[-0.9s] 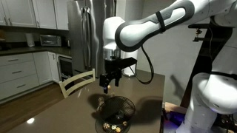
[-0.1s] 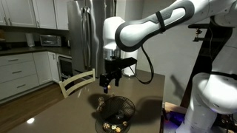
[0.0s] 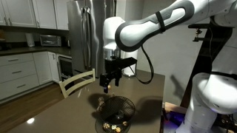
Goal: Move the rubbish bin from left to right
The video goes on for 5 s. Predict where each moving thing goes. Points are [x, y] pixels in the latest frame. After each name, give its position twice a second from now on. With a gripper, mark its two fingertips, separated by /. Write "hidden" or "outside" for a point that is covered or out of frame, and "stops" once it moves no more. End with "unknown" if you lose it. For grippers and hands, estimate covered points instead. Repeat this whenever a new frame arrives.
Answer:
black wire mesh bin: [117, 114] [117, 114] [117, 114] [117, 114] [117, 114] [117, 113] [117, 113] [115, 105] [113, 94] [110, 84] [108, 77]
gripper: [117, 86]/[106, 92] [117, 81]/[108, 87] [117, 76]/[108, 81] [118, 81]/[111, 85] [122, 90]/[115, 96] [126, 96]/[121, 103] [126, 100]/[124, 104] [125, 101]/[125, 102] [123, 92]/[123, 93] [119, 76]/[119, 76] [116, 70]/[116, 70]

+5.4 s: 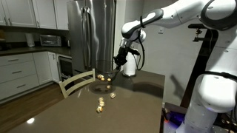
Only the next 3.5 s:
black wire mesh bin: [107, 71] [112, 72] [114, 75] [115, 78] stops
gripper: [118, 70]/[117, 70] [123, 71]/[122, 71] [126, 73]/[125, 73] [126, 77]/[125, 76] [125, 77]/[125, 77] [127, 77]/[123, 76] [127, 73]/[119, 70] [126, 70]/[117, 69]

